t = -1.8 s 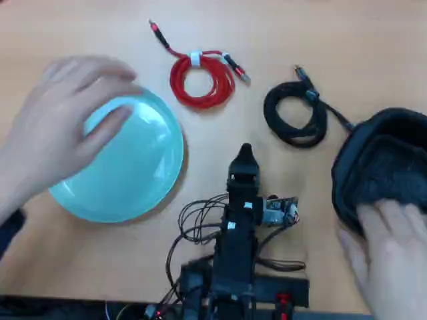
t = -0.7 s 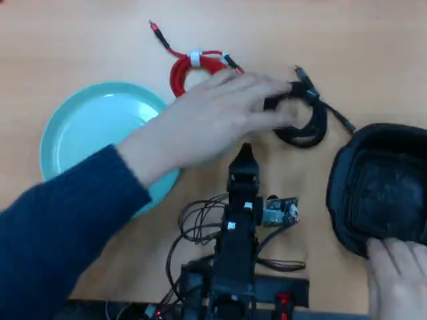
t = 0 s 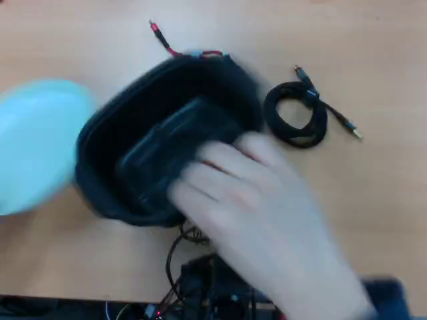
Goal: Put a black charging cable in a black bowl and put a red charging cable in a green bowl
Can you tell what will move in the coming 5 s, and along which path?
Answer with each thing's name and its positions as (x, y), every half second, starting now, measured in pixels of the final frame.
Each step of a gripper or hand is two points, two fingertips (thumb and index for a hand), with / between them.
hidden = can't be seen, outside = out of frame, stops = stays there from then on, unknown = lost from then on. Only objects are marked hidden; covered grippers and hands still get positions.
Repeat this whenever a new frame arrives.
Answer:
turquoise green plate: (28, 147) (5, 136) (180, 173) (355, 210) (387, 200) (388, 195) stops
black square bowl: (171, 141) (124, 169) (126, 163) (127, 158) (127, 149) stops
red coiled charging cable: (201, 75) (201, 75) (201, 75) (201, 75) (201, 75) (201, 75) (214, 71) (232, 66) stops
black coiled charging cable: (301, 112) (301, 112) (301, 112) (301, 112) (298, 111) (296, 110) (292, 101) (285, 90) (280, 90) stops
hand on the left: outside outside outside (110, 237)/(109, 191) (76, 213)/(78, 179) (147, 146)/(154, 120) (213, 102)/(229, 82) (214, 88)/(238, 72) outside outside outside
hand on the right: (190, 217)/(172, 189) (175, 213)/(153, 190) (271, 253)/(272, 232) (367, 293)/(390, 274) (419, 260)/(398, 285) (343, 199)/(339, 189) (288, 140)/(293, 112) (279, 123)/(289, 91) outside outside outside

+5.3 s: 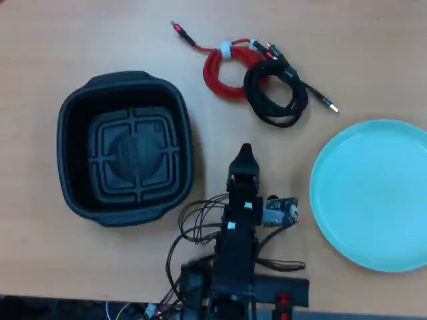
black robot gripper: (246, 144)/(246, 148) (246, 144)/(246, 148) (226, 129)/(226, 133) (214, 73)/(215, 78) (240, 83)/(240, 89) (246, 87)/(244, 101) (250, 87)/(247, 109) (244, 74)/(242, 101) (239, 67)/(239, 97) (260, 80)/(256, 112) (269, 93)/(263, 121)

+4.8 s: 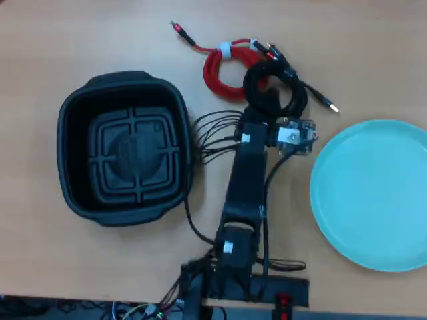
red coiled charging cable: (232, 66) (231, 67) (231, 67) (232, 69) (236, 74) stops
black coiled charging cable: (280, 90) (271, 92) (262, 93) (255, 101) (253, 118) (248, 130) (243, 141) (237, 147) (208, 130) (148, 143) (121, 150)
black robot gripper: (272, 89)/(266, 120) (263, 99)/(259, 122) (255, 109)/(253, 124) (249, 120)/(249, 129) (249, 132)/(248, 140) (246, 140)/(246, 147) (243, 146)/(243, 153) (240, 147)/(240, 154) (212, 129)/(213, 136) (152, 144)/(156, 149) (124, 149)/(129, 154)

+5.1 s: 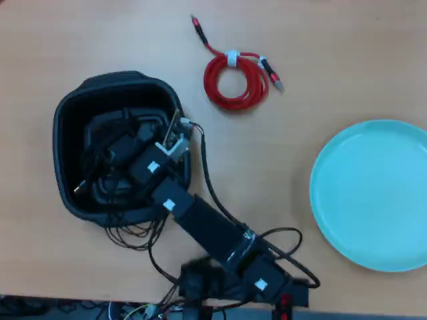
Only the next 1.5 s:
black square bowl: (122, 149) (125, 150) (127, 152) (129, 153)
black coiled charging cable: (117, 151) (123, 155) (129, 159) (135, 163)
black robot gripper: (120, 149)/(125, 154) (126, 155)/(134, 163) (131, 161)/(143, 171) (137, 167)/(152, 180)

